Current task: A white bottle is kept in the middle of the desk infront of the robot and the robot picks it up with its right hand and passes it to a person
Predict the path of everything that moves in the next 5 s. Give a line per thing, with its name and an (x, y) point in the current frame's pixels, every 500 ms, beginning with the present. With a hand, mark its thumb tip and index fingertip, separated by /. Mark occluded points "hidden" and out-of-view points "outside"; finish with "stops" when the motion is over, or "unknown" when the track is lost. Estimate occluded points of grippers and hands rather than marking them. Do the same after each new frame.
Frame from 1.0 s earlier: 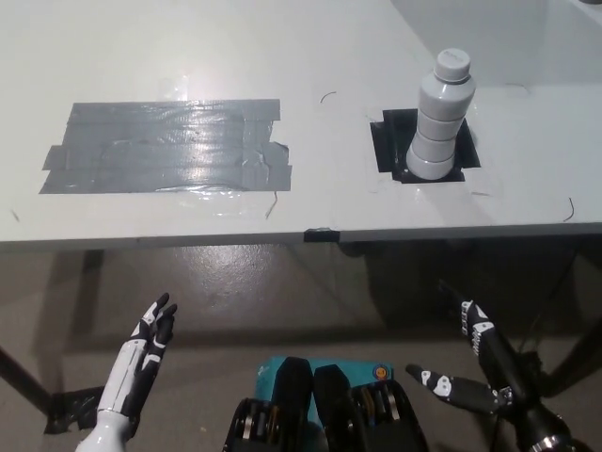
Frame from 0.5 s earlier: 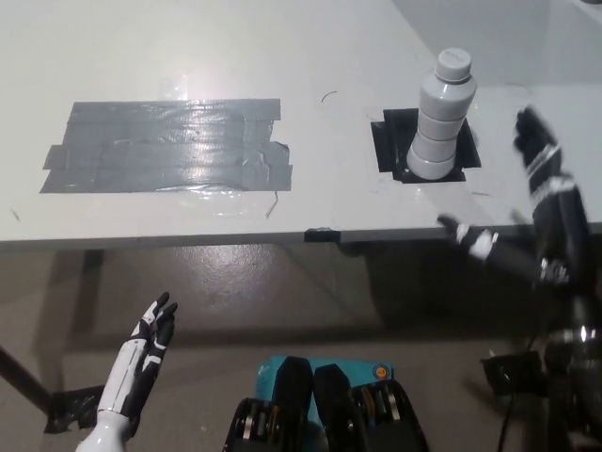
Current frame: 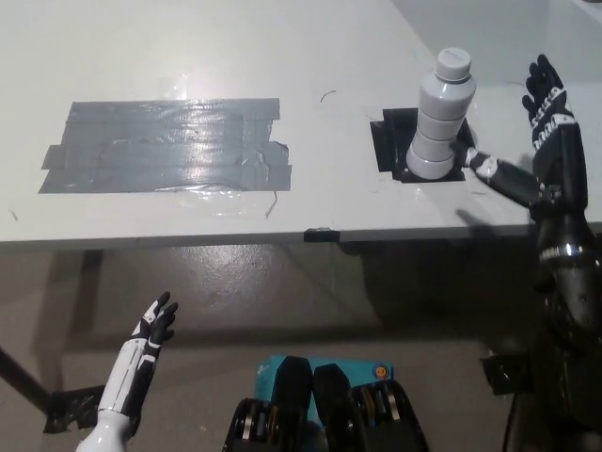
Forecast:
white plastic bottle: (441, 117) (441, 117) (447, 110) (461, 94) (455, 13) (454, 0) (404, 35) (347, 82) (323, 101) (315, 85) hidden
left robot hand: (173, 315)/(168, 293) (175, 312)/(169, 289) (178, 303)/(173, 281) (179, 301)/(174, 279) (181, 287)/(176, 265) (182, 284)/(177, 262) (183, 286)/(179, 263) (186, 288)/(182, 264) (191, 288)/(186, 258) (194, 286)/(188, 254) (195, 285)/(189, 253)
right robot hand: (451, 143)/(542, 55) (429, 111)/(507, 44) (421, 118)/(485, 65) (428, 123)/(483, 100) (443, 22)/(482, 12) (445, 0)/(485, 0) (392, 53)/(434, 22) (340, 116)/(374, 81) (318, 131)/(347, 97) (306, 136)/(337, 87) (308, 100)/(361, 17)
human hand: outside outside outside outside outside outside outside (357, 45)/(309, 58) (340, 53)/(295, 68) (336, 41)/(293, 55) outside

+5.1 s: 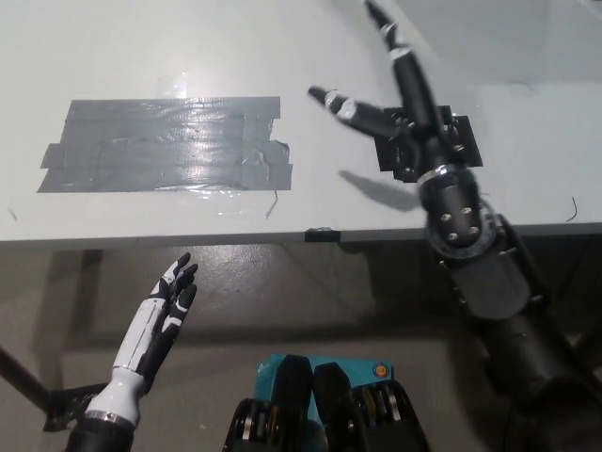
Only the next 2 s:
left robot hand: (195, 285)/(189, 253) (194, 287)/(189, 258) (197, 290)/(189, 260) (197, 296)/(188, 266) (195, 306)/(187, 276)
right robot hand: (309, 90)/(367, 1) (386, 132)/(462, 42) (420, 255)/(495, 155) (416, 324)/(472, 240) (409, 344)/(457, 262)

